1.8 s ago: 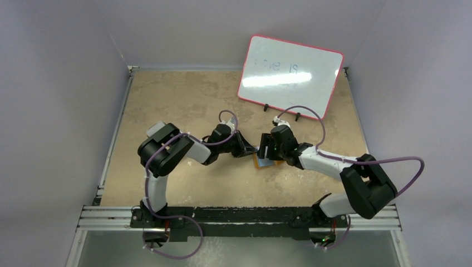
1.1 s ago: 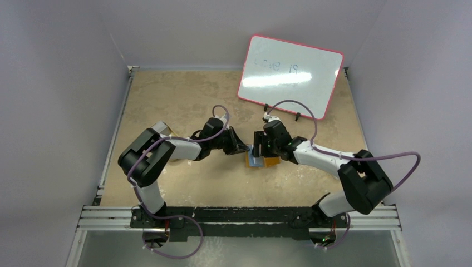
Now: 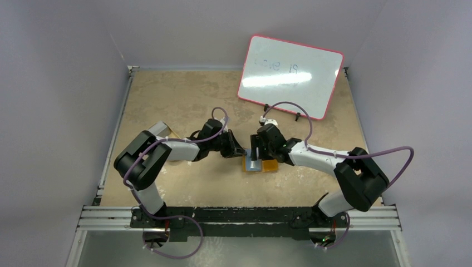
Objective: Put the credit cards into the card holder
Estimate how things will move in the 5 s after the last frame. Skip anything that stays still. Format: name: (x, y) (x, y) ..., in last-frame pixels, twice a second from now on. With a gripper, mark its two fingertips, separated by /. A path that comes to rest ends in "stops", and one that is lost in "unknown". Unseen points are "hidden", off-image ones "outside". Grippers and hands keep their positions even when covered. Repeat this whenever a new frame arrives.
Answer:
robot's right gripper: (252, 155)/(267, 154) (259, 156)/(274, 155) (260, 148)/(274, 149) (245, 147)/(254, 147) (246, 152)/(256, 152) (249, 157)/(259, 157) stops

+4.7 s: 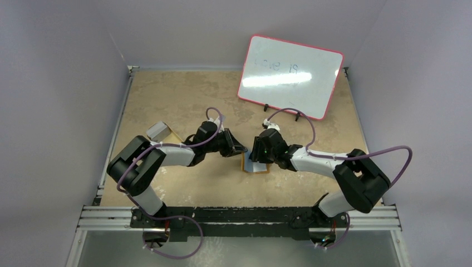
orange card holder with blue sleeves: (255, 162) (255, 161) (255, 161) (254, 161) (253, 162) (251, 160) (249, 157) stops
robot's left gripper: (247, 150)/(247, 149) (245, 149)/(246, 149) (244, 148)/(245, 147) (244, 148)/(245, 147) (243, 149)/(243, 149) (244, 146)/(245, 145) (236, 146)/(242, 143) (203, 130)/(216, 125) (168, 130)/(184, 133) (150, 127)/(167, 133) (149, 125)/(166, 132)
robot's right gripper: (250, 157)/(258, 157) (251, 157)/(261, 158) (246, 149)/(259, 150) (247, 151)/(260, 152) (262, 155)/(275, 156) (248, 147)/(258, 148) (246, 155)/(258, 156) (242, 151)/(254, 151) (241, 153)/(253, 152) stops

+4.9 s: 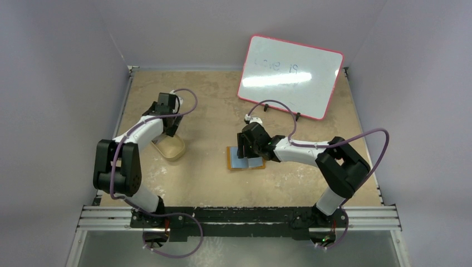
silver-white credit card: hidden hidden hidden hidden hidden (178, 127) (209, 135) (245, 144) (243, 156) stops
robot's left gripper: (149, 124)/(166, 132) (150, 126)/(161, 131) (152, 126)/(159, 129) (156, 127)/(158, 128) (163, 124)/(164, 124) (179, 120)/(179, 120) (218, 123)/(218, 123) (241, 139)/(241, 138) (239, 153)/(240, 152) stops
robot's right gripper: (238, 154)/(250, 152) (238, 154)/(249, 153) (238, 154)/(249, 153) (238, 154)/(249, 153) (238, 155)/(249, 153) (240, 158)/(252, 157) (249, 153)/(257, 153) (258, 155)/(262, 154) stops

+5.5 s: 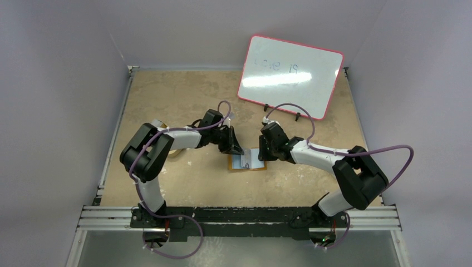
silver-white credit card: (246, 159) (246, 160) (246, 160) (249, 158) (252, 157) (253, 159) stops
robot's left gripper: (243, 153)/(244, 153) (241, 155)/(241, 155) (242, 155)/(242, 155) (244, 153)/(244, 153) (247, 152)/(249, 152) (247, 155)/(248, 155) (251, 155)/(254, 154) (247, 149)/(252, 148) (249, 153)/(254, 151) (253, 154)/(258, 152) (239, 143)/(250, 142)

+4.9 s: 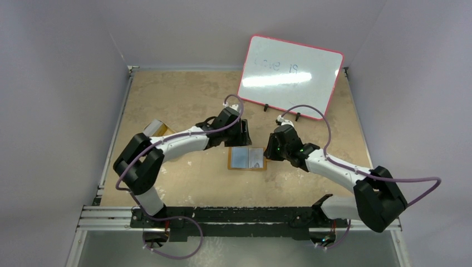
gold credit card: (160, 131) hidden (158, 136) (157, 136) (156, 136) (155, 134) (155, 133) (155, 132) (175, 125) (221, 125) (234, 136)
robot's left gripper: (240, 144)/(250, 143) (196, 130)/(209, 132) (158, 129)/(171, 131) (150, 130)/(164, 133) (148, 127)/(160, 131) (148, 125)/(157, 127) (152, 126)/(155, 127) (159, 126)/(159, 127) (179, 118)/(180, 118) (216, 123)/(217, 123) (231, 134)/(232, 134)
robot's right gripper: (265, 153)/(268, 154) (262, 151)/(266, 151) (261, 151)/(265, 151) (261, 150)/(265, 150) (261, 151)/(264, 150) (261, 151)/(264, 151) (261, 150)/(264, 150) (261, 149)/(264, 149) (257, 146)/(261, 146) (247, 136)/(250, 135) (239, 136)/(243, 134)

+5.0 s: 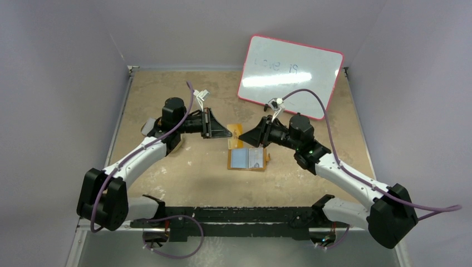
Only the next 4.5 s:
gold credit card: (235, 136) (235, 137) (236, 137) (240, 145) (252, 152) (253, 157) stops
robot's left gripper: (231, 134)/(232, 134) (232, 135)/(232, 135) (232, 135)/(233, 134) (225, 140)/(229, 139) (228, 152)/(229, 151) (232, 159)/(232, 158) stops
robot's right gripper: (240, 136)/(243, 135) (239, 135)/(242, 134) (240, 134)/(240, 134) (244, 140)/(244, 140) (254, 149)/(254, 149) (256, 152)/(256, 152) stops

